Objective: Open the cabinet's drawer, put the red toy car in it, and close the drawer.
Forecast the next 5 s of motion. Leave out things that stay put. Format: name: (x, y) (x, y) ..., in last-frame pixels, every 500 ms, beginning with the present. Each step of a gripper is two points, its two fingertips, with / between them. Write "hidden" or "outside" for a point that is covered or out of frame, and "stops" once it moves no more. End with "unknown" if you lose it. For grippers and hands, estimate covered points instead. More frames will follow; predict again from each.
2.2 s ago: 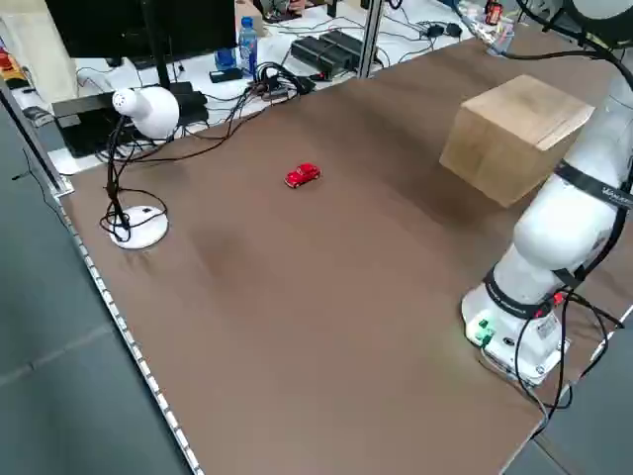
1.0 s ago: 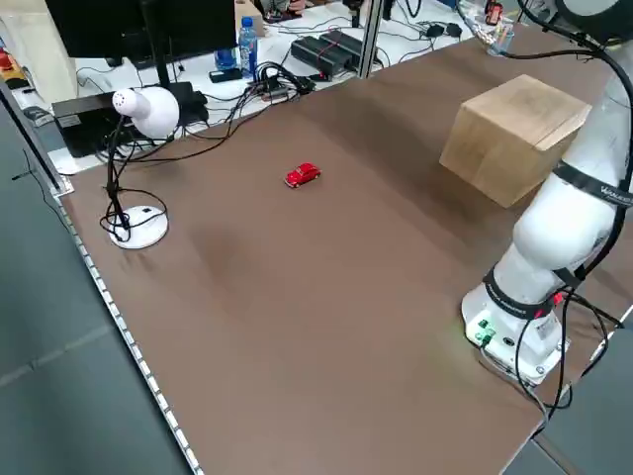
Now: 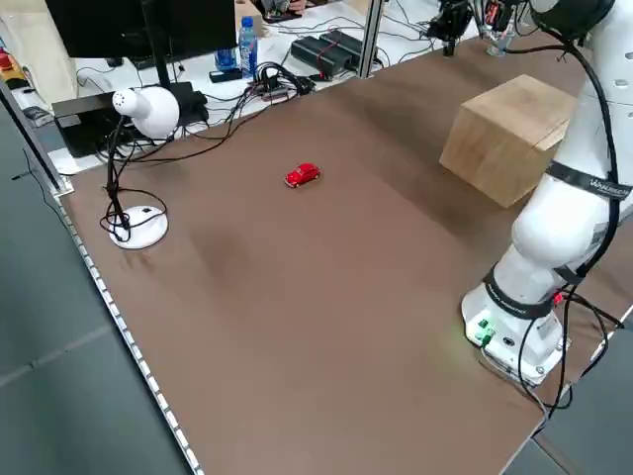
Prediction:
left gripper: (446, 54)/(451, 54) (458, 68)/(463, 68) (470, 82)/(475, 82) (472, 89)/(477, 89) (471, 94)/(476, 94) stops
right gripper: (491, 32)/(502, 30) (489, 49)/(501, 46) (487, 66)/(499, 62) (489, 74)/(501, 70) (492, 80)/(503, 76) (495, 85)/(505, 80) (497, 85)/(504, 81) (497, 85)/(504, 82) (497, 84)/(503, 82) (496, 84)/(501, 82) (493, 82)/(498, 80)

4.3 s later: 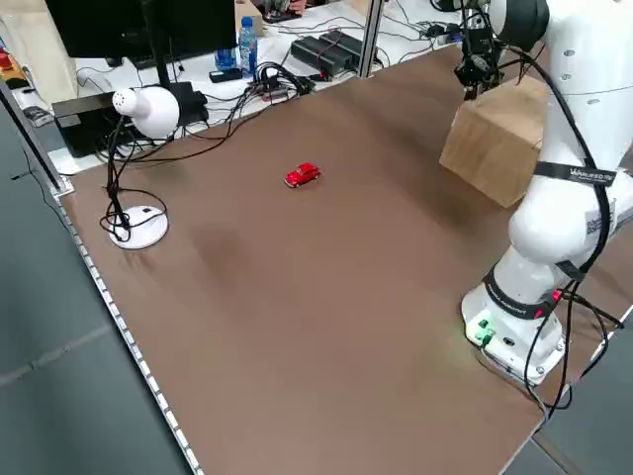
wooden drawer: (510, 117) (506, 115) (502, 113) (499, 111) (496, 110) (494, 108) (489, 106) (484, 103) stops
left gripper: (470, 99)/(475, 99) (470, 98)/(475, 98) (470, 98)/(475, 98) (470, 98)/(475, 98) (470, 98)/(475, 98) (470, 98)/(475, 98) (470, 98)/(475, 98) (470, 98)/(475, 98) (467, 94)/(472, 94) (425, 79)/(438, 78) (367, 68)/(387, 69)
right gripper: (497, 84)/(502, 82) (494, 83)/(499, 81) (491, 81)/(496, 79) (487, 79)/(492, 77) (484, 78)/(489, 76) (481, 76)/(486, 74) (476, 74)/(481, 72) (472, 73)/(477, 71) (469, 68)/(476, 66) outside outside

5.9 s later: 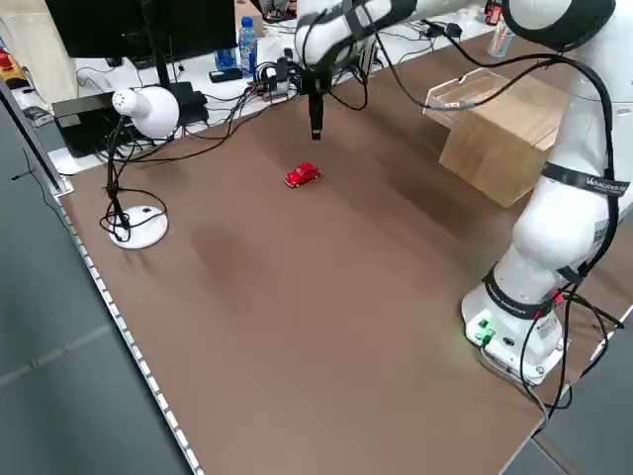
red toy car: (303, 175) (303, 175) (303, 175) (302, 175) (302, 175) (319, 145) (337, 114) (369, 90) (422, 74) (466, 63) (470, 74)
left gripper: (315, 131)/(316, 139) (310, 144)/(317, 153) (306, 156)/(317, 167) (303, 166)/(316, 177) (300, 170)/(311, 183) (316, 140)/(327, 151) (333, 110)/(344, 118) (365, 86)/(376, 92) (418, 69)/(430, 76) (462, 58)/(474, 65) (465, 69)/(478, 76)

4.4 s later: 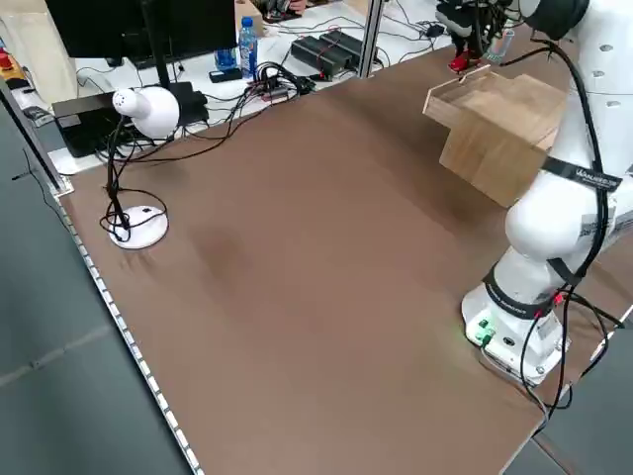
red toy car: (465, 61) (469, 72) (473, 82) (475, 90) (473, 96) (472, 100) (472, 100) (472, 100) hidden hidden hidden
wooden drawer: (482, 102) (482, 102) (482, 102) (482, 102) (482, 102) (482, 102) (482, 102) (482, 102) (485, 104) (489, 106) (495, 109)
left gripper: (461, 56)/(474, 63) (465, 67)/(477, 74) (469, 77)/(481, 85) (470, 83)/(483, 91) (467, 82)/(485, 92) (460, 79)/(480, 89) (435, 63)/(447, 72) (410, 47)/(414, 55) (388, 38)/(400, 41) (367, 32)/(390, 27) (353, 25)/(382, 17)
right gripper: outside outside outside outside outside outside outside (470, 72)/(476, 70) (473, 74)/(479, 72) (477, 75)/(482, 73) (484, 78)/(489, 76)

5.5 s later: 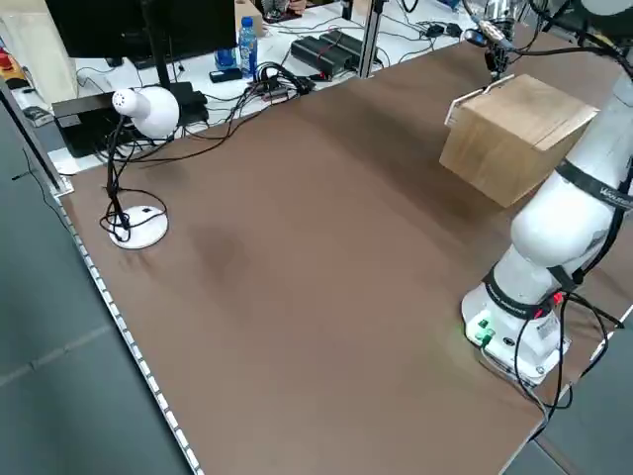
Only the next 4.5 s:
right gripper: (494, 82)/(498, 80) (492, 72)/(498, 71) (491, 62)/(497, 61) (491, 55)/(497, 55) outside outside outside outside outside outside

